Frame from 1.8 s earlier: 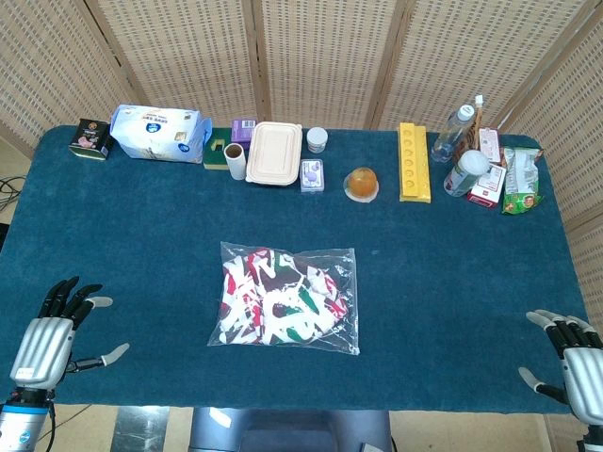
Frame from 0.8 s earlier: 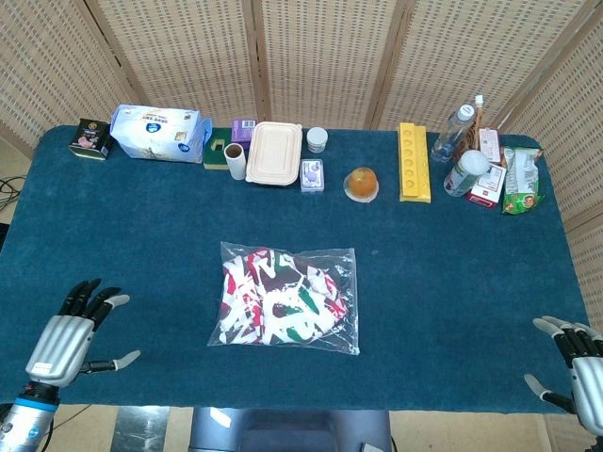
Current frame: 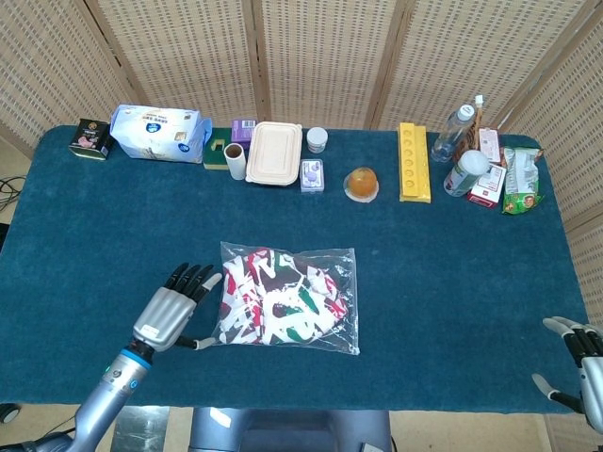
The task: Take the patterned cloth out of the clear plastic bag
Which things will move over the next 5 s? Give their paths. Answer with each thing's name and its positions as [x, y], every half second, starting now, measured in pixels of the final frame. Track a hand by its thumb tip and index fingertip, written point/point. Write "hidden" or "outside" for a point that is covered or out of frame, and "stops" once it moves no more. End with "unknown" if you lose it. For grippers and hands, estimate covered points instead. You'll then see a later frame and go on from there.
clear plastic bag: [286, 299] [299, 290] [323, 283] [325, 285] [325, 285] [326, 285] [318, 287] [327, 282] [336, 272] [349, 298] [357, 305]
patterned cloth: [280, 298] [290, 287] [314, 278] [318, 280] [318, 280] [319, 280] [310, 290] [320, 287] [326, 271] [341, 296] [351, 302]
left robot hand: [216, 340]/[221, 275] [239, 300]/[253, 235] [270, 273]/[276, 211] [263, 299]/[284, 234] [287, 306]/[330, 250] [312, 308]/[357, 258] [319, 299]/[344, 263] [320, 293]/[334, 264] [316, 286]/[334, 261] [335, 310]/[356, 292] [347, 315]/[367, 300]
right robot hand: [533, 375]/[544, 321] [534, 376]/[545, 321] [538, 379]/[550, 324] [531, 375]/[543, 320] [542, 379]/[557, 324] [554, 381]/[571, 326] [551, 380]/[569, 325] [537, 376]/[549, 321] [522, 354]/[530, 299] [485, 331]/[485, 284] [447, 334]/[438, 287]

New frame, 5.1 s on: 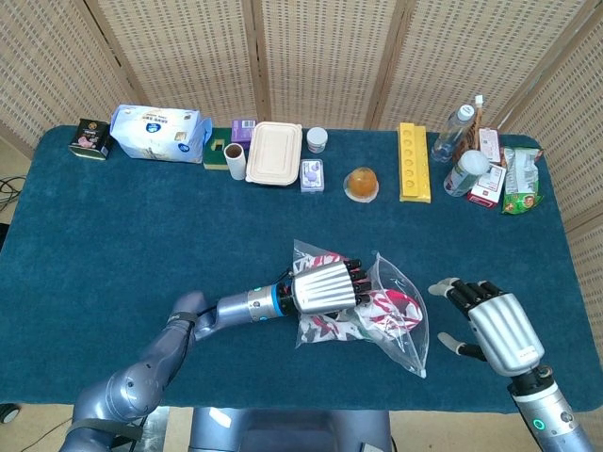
clear plastic bag: [359, 305] [364, 309] [365, 308] [365, 304] [367, 306] [370, 308] [372, 306] [373, 305] [373, 304] [374, 303] [355, 302]
patterned cloth: [352, 302] [357, 305] [358, 304] [359, 301] [360, 304] [362, 306] [364, 305] [365, 306] [367, 305] [366, 302] [347, 298]
left robot hand: [349, 315]/[368, 300] [355, 319]/[374, 306] [356, 319]/[375, 305] [355, 316]/[374, 301] [357, 318]/[377, 303] [359, 319]/[380, 303] [358, 317]/[379, 299] [354, 313]/[379, 288] [338, 302]/[380, 265] [307, 286]/[349, 247] [277, 276]/[313, 239]
right robot hand: [439, 335]/[429, 289] [416, 336]/[402, 291] [412, 337]/[395, 292] [413, 336]/[399, 293] [407, 331]/[394, 287] [404, 330]/[393, 287] [404, 326]/[395, 288] [403, 324]/[401, 288] [406, 322]/[406, 287] [410, 319]/[405, 289] [389, 321]/[379, 294]

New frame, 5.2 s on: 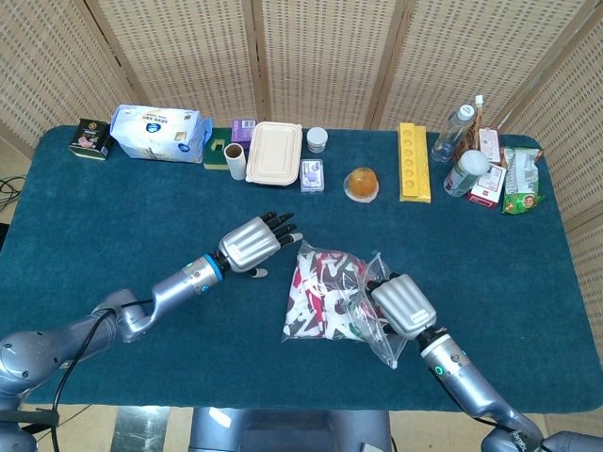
clear plastic bag: [343, 301] [346, 303] [348, 307] [348, 309] [349, 310] [350, 311] [352, 310] [351, 308] [347, 304] [333, 295] [305, 287]
patterned cloth: [335, 297] [338, 299] [340, 304] [340, 308] [341, 309] [343, 309] [344, 308] [343, 308] [341, 306] [338, 298] [340, 289]
left robot hand: [267, 273]/[302, 236] [287, 269]/[314, 243] [291, 273]/[309, 255] [284, 276]/[301, 256] [282, 277]/[301, 251] [284, 275]/[308, 247] [296, 272]/[314, 253] [296, 270]/[307, 260] [289, 269]/[295, 259] [265, 264]/[270, 254] [232, 255]/[237, 244]
right robot hand: [374, 322]/[363, 296] [384, 326]/[375, 299] [391, 329]/[383, 302] [393, 330]/[385, 304] [394, 331]/[387, 305] [396, 331]/[390, 305] [398, 330]/[392, 304] [399, 329]/[393, 304] [399, 328]/[395, 303] [400, 324]/[394, 300] [405, 315]/[400, 293]

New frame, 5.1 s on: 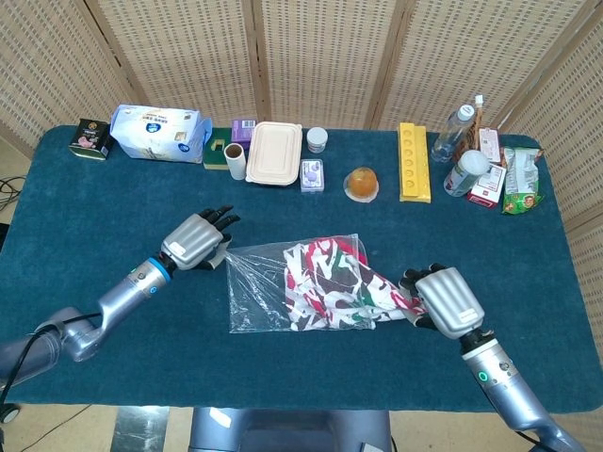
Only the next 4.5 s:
clear plastic bag: [299, 285] [232, 282] [228, 296] [224, 296] [196, 303] [195, 316] [193, 329] [180, 341] stops
patterned cloth: [341, 287] [369, 283] [381, 295] [386, 295] stops
left robot hand: [225, 253]/[230, 241] [154, 241]/[157, 228] [157, 259]/[166, 218] [150, 261]/[142, 201] [115, 282]/[100, 218] [110, 310]/[94, 242] [108, 333]/[93, 262] [100, 363]/[96, 293] [103, 362]/[98, 291] [89, 343]/[65, 275]
right robot hand: [406, 313]/[401, 292] [438, 300]/[436, 279] [440, 302]/[438, 268] [451, 312]/[449, 248] [489, 322]/[497, 258] [516, 339]/[533, 276] [516, 346]/[533, 283] [519, 352]/[537, 289] stops

